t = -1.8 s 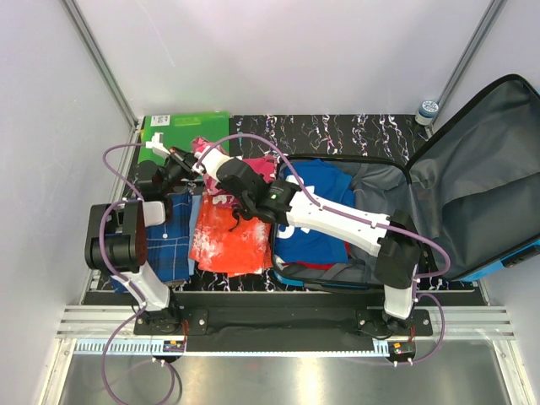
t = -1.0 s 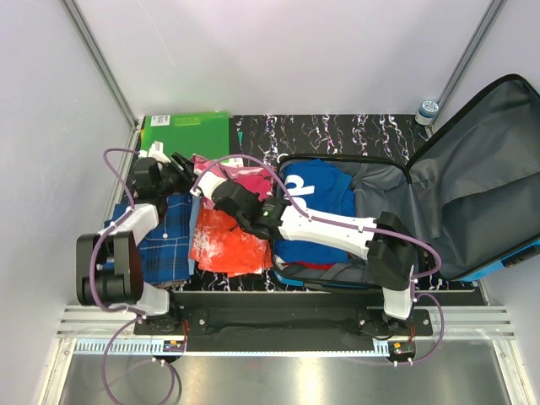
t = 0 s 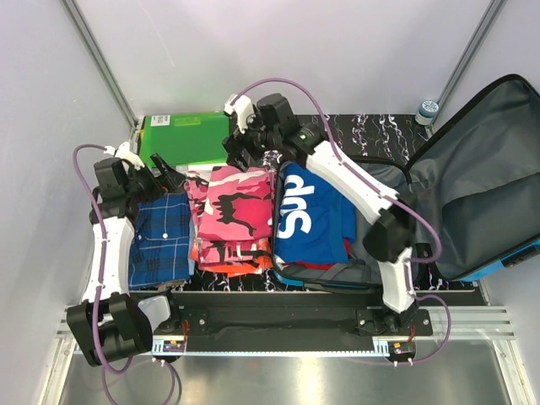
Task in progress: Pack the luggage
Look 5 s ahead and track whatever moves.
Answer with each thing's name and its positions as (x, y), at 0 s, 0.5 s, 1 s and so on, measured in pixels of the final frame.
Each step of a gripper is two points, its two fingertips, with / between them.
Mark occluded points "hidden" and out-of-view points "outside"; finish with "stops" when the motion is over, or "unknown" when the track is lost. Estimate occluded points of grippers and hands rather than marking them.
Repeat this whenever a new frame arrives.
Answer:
pink camouflage garment: (232, 214) (232, 214) (232, 214) (231, 214) (229, 214) (227, 213) (228, 211) (241, 197) (264, 192) (295, 181) (315, 176)
right gripper: (244, 170)/(226, 145) (242, 179)/(228, 156) (241, 188)/(229, 167) (238, 188)/(231, 180) (232, 187)/(227, 183) (225, 187)/(220, 183) (231, 189)/(226, 184) (249, 182)/(246, 178) (273, 180)/(270, 175) (308, 172)/(305, 166) (330, 166)/(326, 160)

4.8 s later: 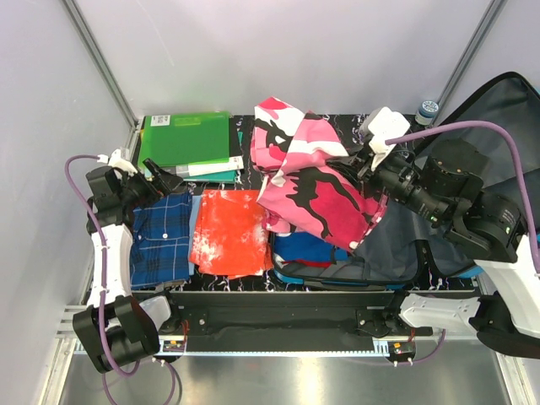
pink camouflage garment: (316, 175) (315, 179) (315, 184) (316, 188) (324, 189) (328, 191) (328, 193) (330, 192) (331, 192) (327, 195) (324, 198)
right gripper: (331, 166)/(327, 160) (328, 165)/(324, 159) (325, 164)/(321, 159) (325, 162)/(320, 155) (339, 152)/(323, 136) (327, 170)/(310, 154) (304, 203)/(290, 190) (303, 204)/(292, 193) (302, 205)/(293, 197) (295, 216)/(287, 207) (289, 225)/(281, 217)

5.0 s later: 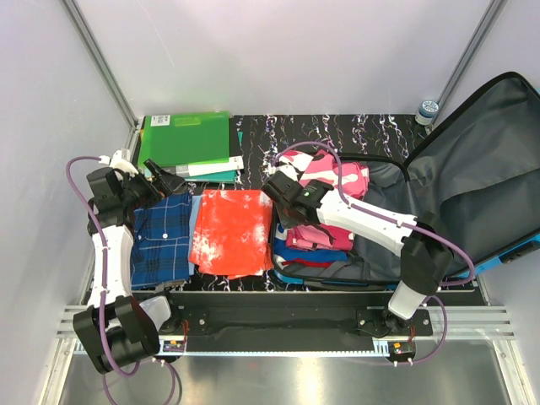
left gripper: (147, 160)/(184, 181) (147, 160)/(184, 181) (147, 160)/(184, 181) (146, 160)/(184, 181) (146, 160)/(183, 181) (183, 172)/(199, 204) (188, 192)/(202, 224) (211, 205)/(221, 239) (218, 221)/(240, 248) (219, 236)/(256, 255) (228, 241)/(264, 262)
right gripper: (289, 225)/(281, 217) (312, 196)/(300, 189) (334, 167)/(318, 162) (326, 171)/(308, 167) (319, 173)/(300, 170) (320, 186)/(300, 186) (320, 187)/(300, 187) (333, 189)/(313, 187) (339, 195)/(320, 193) (341, 201)/(322, 199) (342, 203)/(324, 202)

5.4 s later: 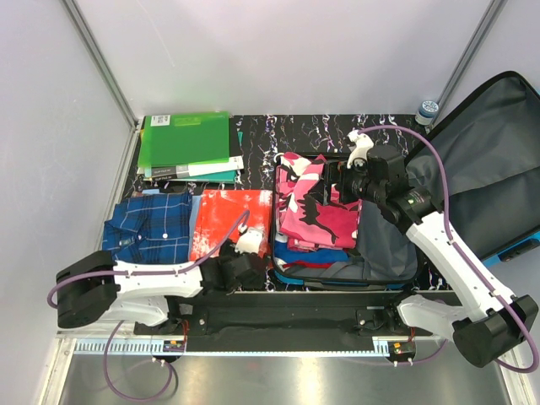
left gripper: (229, 244)/(267, 258) (227, 247)/(266, 255) (230, 243)/(269, 251) (226, 246)/(262, 251) (210, 255)/(242, 255) (208, 257)/(237, 256) (206, 251)/(240, 252) (211, 230)/(238, 249) (215, 214)/(233, 246) (212, 209)/(231, 241) (208, 209)/(229, 239)
right gripper: (343, 203)/(326, 202) (344, 203)/(326, 202) (344, 203)/(327, 202) (344, 202)/(327, 202) (343, 200)/(325, 199) (314, 186)/(295, 187) (278, 179)/(260, 176) (252, 184)/(236, 171) (242, 196)/(226, 177) (243, 209)/(228, 190) (240, 210)/(235, 206)

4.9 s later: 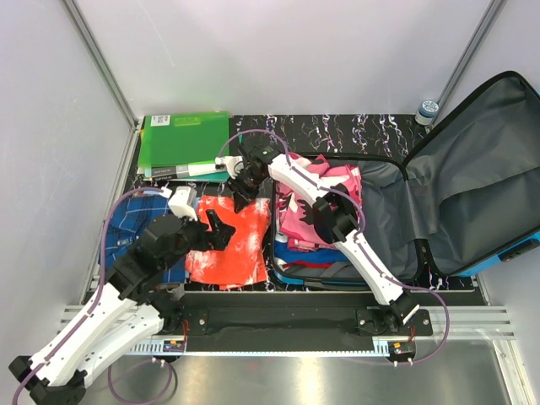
orange tie-dye garment: (229, 241) (225, 242) (237, 224) (259, 213) (291, 212) (323, 210) (325, 202) (320, 191) (319, 183) (319, 184) (318, 188)
left gripper: (209, 210)/(230, 240) (200, 203)/(224, 232) (187, 192)/(211, 208) (182, 187)/(207, 201) (184, 187)/(207, 212) (185, 187)/(207, 222) (188, 186)/(207, 223) (194, 183)/(210, 221) (202, 181)/(214, 219) (206, 184)/(216, 221) (208, 185)/(218, 222)
right gripper: (240, 210)/(235, 207) (235, 208)/(231, 204) (250, 199)/(245, 195) (275, 194)/(270, 190) (305, 192)/(300, 188) (336, 191)/(330, 186) (337, 176)/(332, 171) (331, 159)/(326, 155) (332, 145)/(322, 147) (335, 147)/(317, 153) (323, 167)/(305, 170)

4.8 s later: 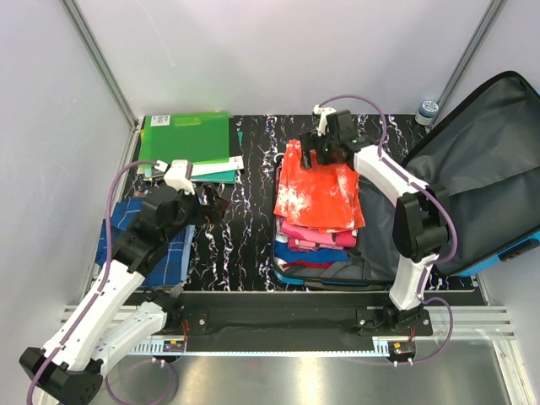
orange tie-dye garment: (319, 186) (317, 191) (316, 195) (317, 195) (318, 199) stops
left gripper: (208, 185)/(219, 221) (207, 186)/(218, 222) (206, 187)/(217, 224) (206, 188)/(217, 224) (206, 188)/(217, 224) (207, 189)/(218, 225) (208, 190)/(219, 225) (208, 190)/(219, 225) (208, 190)/(219, 225) (206, 191)/(215, 225) (204, 192)/(208, 225)
right gripper: (325, 164)/(306, 167) (320, 173)/(302, 175) (316, 180)/(298, 182) (312, 159)/(293, 161) (316, 159)/(298, 160) (315, 165)/(297, 166) (311, 172)/(294, 174) (325, 172)/(308, 173) (342, 173)/(325, 173) (343, 178)/(324, 178) (345, 173)/(326, 171)

